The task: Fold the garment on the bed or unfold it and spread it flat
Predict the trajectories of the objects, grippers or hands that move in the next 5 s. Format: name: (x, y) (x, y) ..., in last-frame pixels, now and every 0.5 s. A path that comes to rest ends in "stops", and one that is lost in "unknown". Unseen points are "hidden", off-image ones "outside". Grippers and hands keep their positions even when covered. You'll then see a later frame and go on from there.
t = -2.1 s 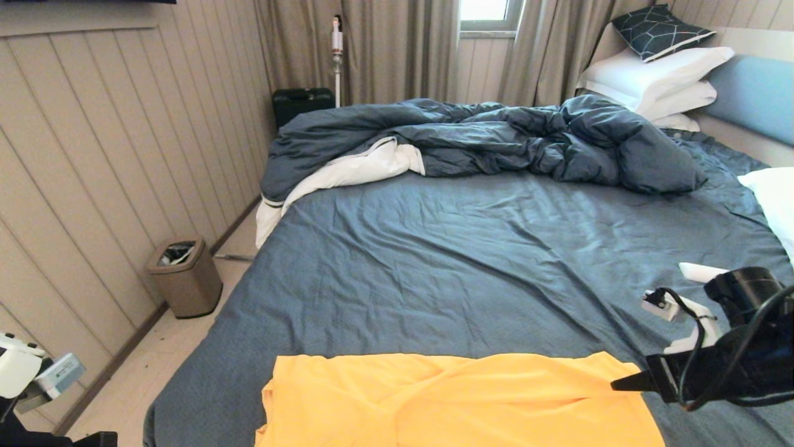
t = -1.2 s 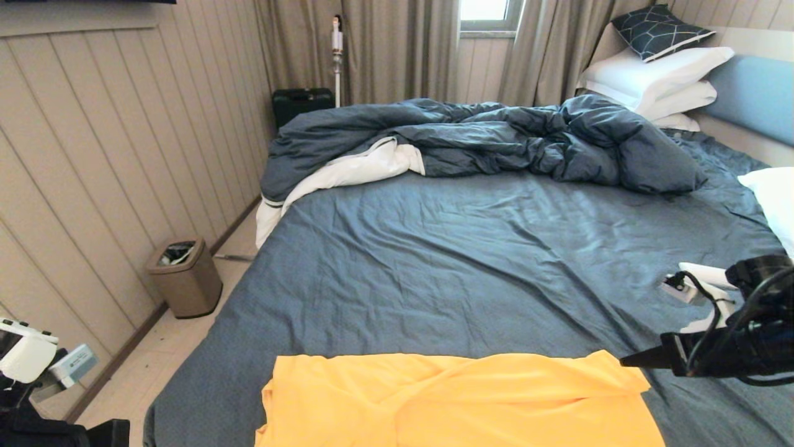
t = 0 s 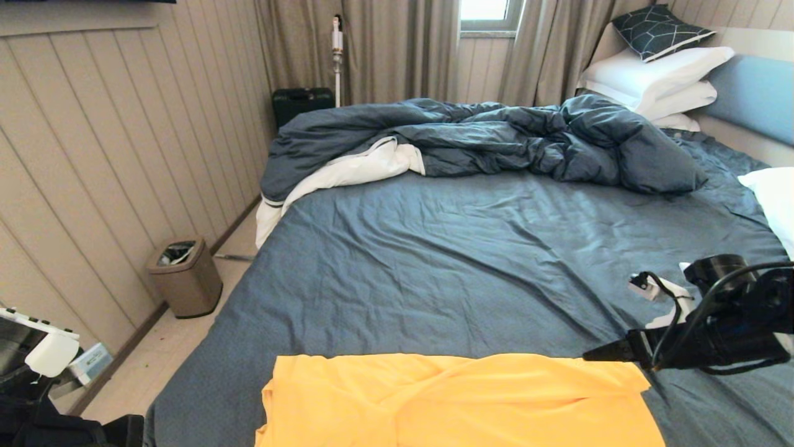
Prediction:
robot's left gripper: outside outside outside outside outside outside outside outside outside outside (171, 405)
robot's right gripper: (615, 357) (604, 353) (602, 360) (601, 364) (605, 364) (641, 399) (666, 425) (670, 429) outside (679, 415) (655, 381)

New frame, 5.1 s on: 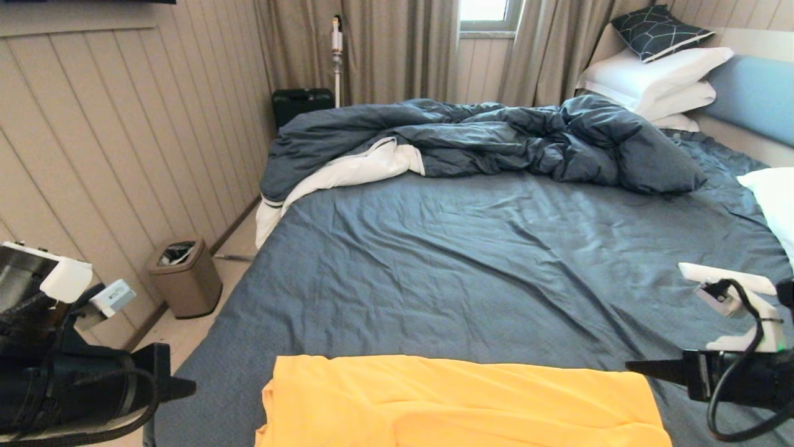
robot's left gripper: (175, 390) (224, 359) (299, 354) (325, 373) (332, 381) (335, 382) (337, 378) (331, 375) (316, 379) (313, 375) (307, 362)
robot's right gripper: (652, 370) (582, 380) (546, 405) (527, 395) (515, 391) (541, 434) outside (529, 415) (456, 442) (428, 413) (408, 411)

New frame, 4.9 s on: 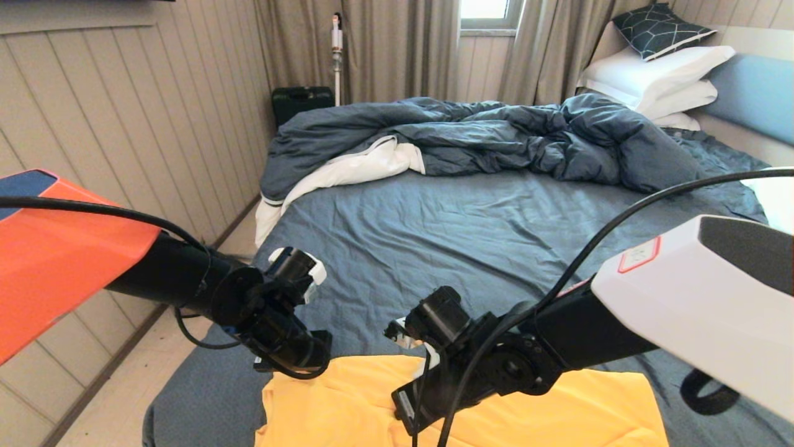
yellow garment: (457, 411) (457, 411) (457, 411) (457, 411) (457, 411) (457, 411) (457, 411) (457, 411) (457, 411) (483, 412) (547, 405)
robot's left gripper: (309, 364) (296, 343) (287, 337) (225, 356) (124, 434) outside outside (116, 444) stops
robot's right gripper: (409, 411) (421, 433) (443, 400) (560, 358) (634, 376) (653, 412) (639, 410) (622, 412) (632, 409) (667, 397) (716, 368)

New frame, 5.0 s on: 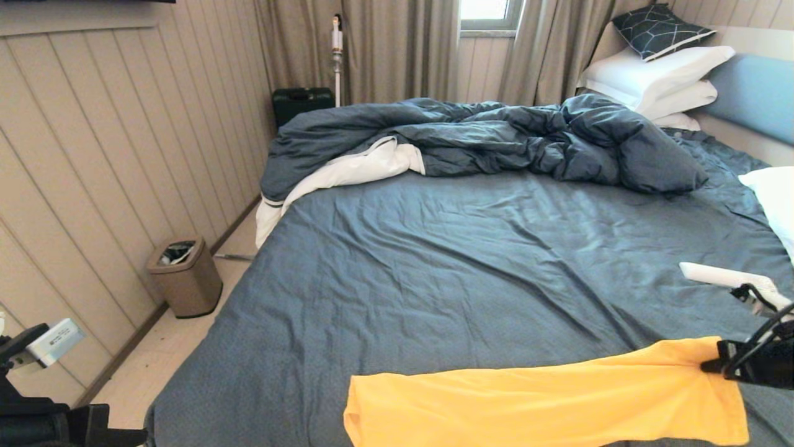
yellow garment: (547, 405) (576, 395) (604, 385) (615, 380) (591, 391) (579, 402) (565, 402) (558, 402) stops
robot's left gripper: (121, 440) (122, 437) (126, 433) (132, 431) (130, 435) (131, 438) (135, 436) (138, 435) (143, 430) (171, 390) (123, 396)
robot's right gripper: (716, 368) (752, 331) (767, 302) (739, 299) (686, 345) (666, 411) (579, 383) (530, 390) (527, 388) (577, 365) (658, 357)

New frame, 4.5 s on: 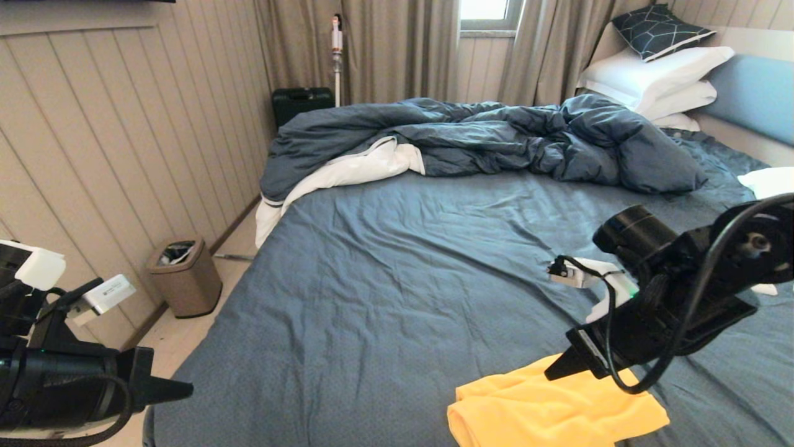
robot's left gripper: (169, 392) (131, 392) outside outside outside outside outside stops
robot's right gripper: (573, 366) (649, 355) (769, 441) outside outside (620, 393) (561, 388) (528, 409) (504, 425) (483, 414) (477, 413)

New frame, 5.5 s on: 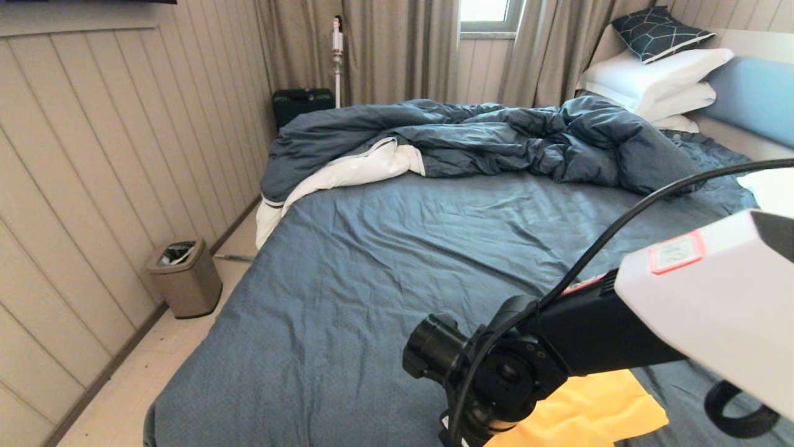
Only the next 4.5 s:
yellow garment: (557, 402) (557, 402) (556, 402) (546, 401) (535, 396) (502, 373) (494, 367) (488, 362) stops
robot's right gripper: (481, 414) (477, 410) (480, 416) (461, 376) (455, 358) (441, 312) (435, 302) (433, 292) (450, 297) (462, 313)

